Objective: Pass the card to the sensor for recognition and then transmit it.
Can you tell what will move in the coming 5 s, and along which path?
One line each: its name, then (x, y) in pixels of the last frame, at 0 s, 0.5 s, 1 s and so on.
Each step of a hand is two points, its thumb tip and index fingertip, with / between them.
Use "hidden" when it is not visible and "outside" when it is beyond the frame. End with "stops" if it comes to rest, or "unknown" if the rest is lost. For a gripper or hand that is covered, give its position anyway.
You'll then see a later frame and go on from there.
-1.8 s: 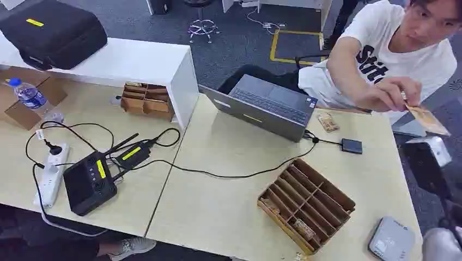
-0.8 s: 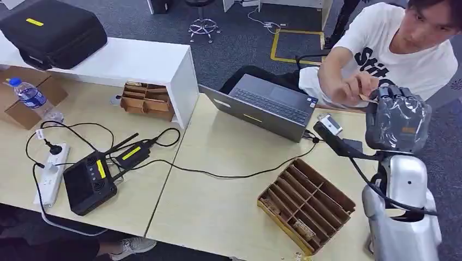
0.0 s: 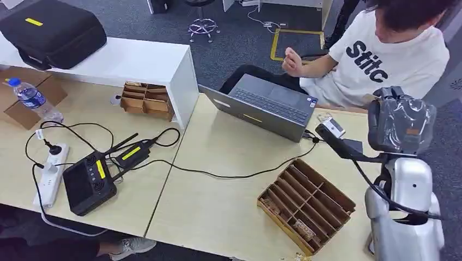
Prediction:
tan printed card: (375, 99) (412, 169) (435, 203) (441, 231) (407, 240) (397, 247) (395, 244) (414, 217) (441, 154) (404, 95) (384, 100)
robot hand: (375, 102)/(378, 92) (412, 172)/(412, 163) outside outside (404, 242)/(413, 234) (390, 251)/(404, 241) (391, 248)/(404, 238) (412, 220)/(424, 211) (439, 156)/(451, 147) (400, 98)/(411, 85) (381, 104)/(389, 93)
human hand: (286, 61)/(288, 49) (286, 83)/(279, 83) (284, 84)/(277, 84) (270, 83)/(263, 80) (237, 72)/(232, 66) (246, 58)/(238, 56) (261, 62)/(251, 60) (290, 94)/(279, 91) (297, 92)/(290, 94) (369, 104)/(372, 81) (377, 102)/(374, 112)

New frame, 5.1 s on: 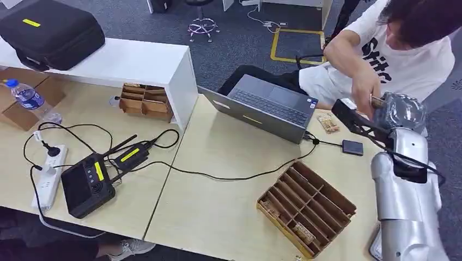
tan printed card: (382, 102) hidden (331, 129) stops
robot hand: (379, 107)/(386, 96) (362, 122)/(376, 93) (385, 129)/(430, 81) (385, 206)/(451, 194) (354, 228)/(430, 204) (339, 221)/(396, 184) (334, 214)/(373, 173) (334, 215)/(366, 173) (332, 215)/(360, 173) (330, 214)/(357, 173) (327, 215)/(352, 174)
human hand: (377, 101)/(372, 118) (348, 111)/(338, 116) (339, 125)/(327, 128) (336, 129)/(325, 133) (307, 100)/(295, 110) (295, 89)/(285, 101) (291, 86)/(281, 99) (295, 87)/(284, 99) stops

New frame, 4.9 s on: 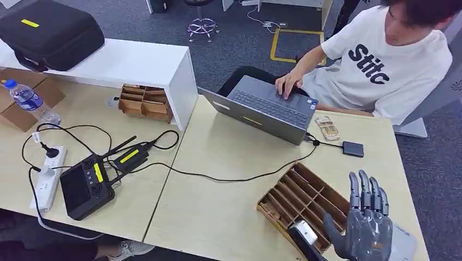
tan printed card: (328, 199) (328, 199) (328, 199) (328, 199) (328, 199) (328, 199) (328, 199) (328, 199) (330, 199) (335, 198) (341, 194)
robot hand: (327, 215)/(352, 174) (325, 215)/(350, 174) (326, 215)/(351, 175) (327, 215)/(353, 175) (327, 216)/(354, 175) (324, 211)/(351, 171) (317, 202)/(344, 164) (318, 202)/(346, 164) (326, 203)/(355, 171) (334, 202)/(345, 184) (340, 196)/(344, 186)
human hand: (298, 87)/(286, 98) (297, 84)/(284, 95) (301, 88)/(289, 98) (298, 79)/(289, 88) (288, 77)/(281, 82) (282, 81)/(276, 85) (283, 85)/(276, 86) stops

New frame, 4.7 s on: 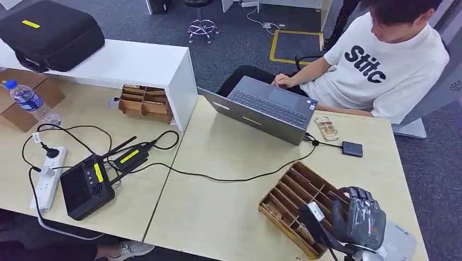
tan printed card: (337, 198) (343, 191) (349, 184) (352, 171) (352, 147) (352, 124) hidden hidden (331, 133) stops
robot hand: (337, 201)/(341, 190) (342, 193)/(346, 184) (347, 186)/(350, 178) (350, 172)/(353, 165) (349, 148)/(354, 142) (349, 125)/(354, 118) (344, 129)/(357, 115) (338, 133)/(359, 111) (354, 162)/(415, 133) outside outside
human hand: (285, 86)/(276, 86) (285, 86)/(277, 86) (285, 86)/(278, 86) (296, 91)/(288, 94) (323, 104)/(312, 113) (350, 116)/(336, 133) (345, 120)/(333, 130) (340, 124)/(329, 128) (340, 129)/(331, 133) stops

